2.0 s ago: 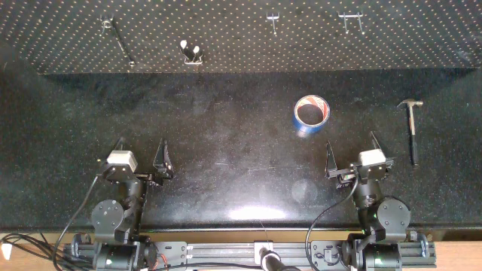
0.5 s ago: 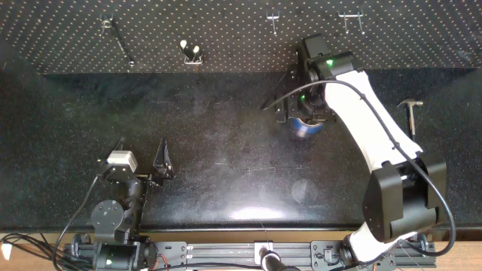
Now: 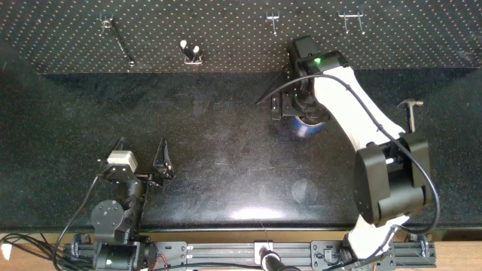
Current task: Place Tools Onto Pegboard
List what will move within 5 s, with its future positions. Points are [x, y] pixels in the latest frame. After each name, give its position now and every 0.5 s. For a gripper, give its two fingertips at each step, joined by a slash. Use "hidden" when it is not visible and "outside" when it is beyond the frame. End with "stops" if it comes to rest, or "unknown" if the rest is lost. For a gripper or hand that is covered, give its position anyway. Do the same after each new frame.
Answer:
blue tape roll: [311, 114] [311, 114] [311, 114] [311, 114] [307, 116] [305, 100] [297, 87] [302, 79] [294, 75] [270, 60] [270, 49]
right gripper: [281, 113]/[318, 110] [278, 117]/[313, 114] [279, 120]/[313, 117] [281, 120]/[310, 117] [291, 119]/[296, 118] [289, 102]/[294, 102] [281, 87]/[285, 85] [283, 75]/[288, 76] [275, 69]/[280, 71] [256, 51]/[260, 54] [255, 39]/[259, 42]

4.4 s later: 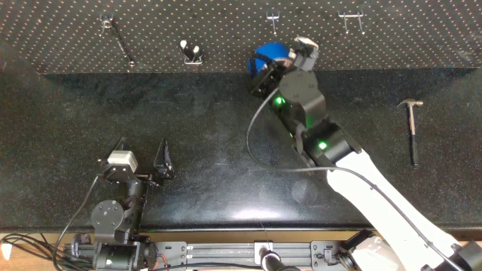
blue tape roll: [270, 62] [270, 51] [269, 39] [268, 32] [268, 26] [267, 25] [268, 24] [265, 25] [264, 28] [263, 30] [263, 32]
right gripper: [256, 53]/[260, 56] [255, 41]/[259, 44] [254, 29]/[258, 32] [253, 21]/[257, 24] [252, 16]/[256, 19] [252, 14]/[256, 17] [253, 14]/[257, 17] [249, 14]/[253, 17] [247, 15]/[255, 20] [243, 16]/[266, 28] [241, 23]/[271, 39]

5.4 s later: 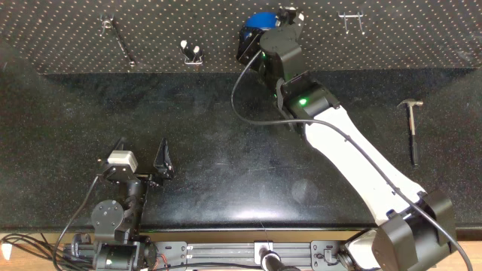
blue tape roll: [264, 33] [267, 34] [273, 31] stops
right gripper: [243, 27]/[272, 46] [245, 35]/[273, 53] [249, 42]/[277, 59] [274, 69]/[305, 68] [365, 121]/[398, 109] [395, 138]/[427, 132] [409, 140]/[440, 142] [405, 134]/[435, 136] [404, 131]/[431, 132] [401, 131]/[425, 132] [405, 130]/[419, 131]

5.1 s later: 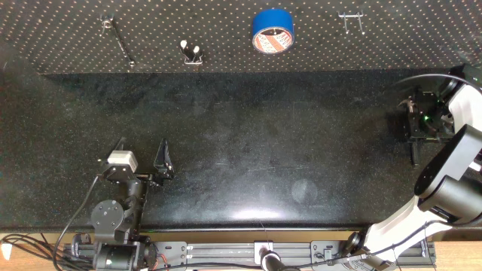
claw hammer with black grip: [411, 129] [411, 129] [411, 129] [407, 127] [402, 125] [402, 111] [396, 88] [377, 64] [359, 41] [354, 39] [350, 37]
right gripper: [406, 130]/[418, 131] [410, 130]/[415, 130] [409, 130]/[414, 130] [405, 129]/[410, 129] [400, 127]/[405, 127] [398, 115]/[404, 116] [391, 94]/[397, 95] [372, 71]/[378, 72] [354, 47]/[359, 49] [344, 50]/[360, 51] [334, 52]/[361, 53]

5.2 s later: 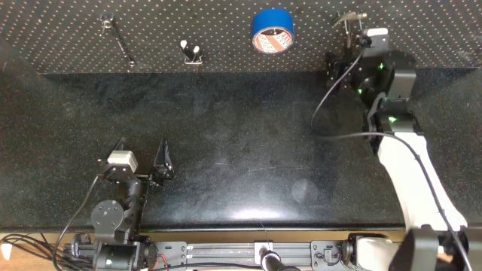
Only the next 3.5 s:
right gripper: [330, 53]/[361, 54] [331, 84]/[366, 82] [333, 114]/[371, 110] [337, 137]/[378, 133] [350, 135]/[393, 136] [355, 134]/[399, 137] stops

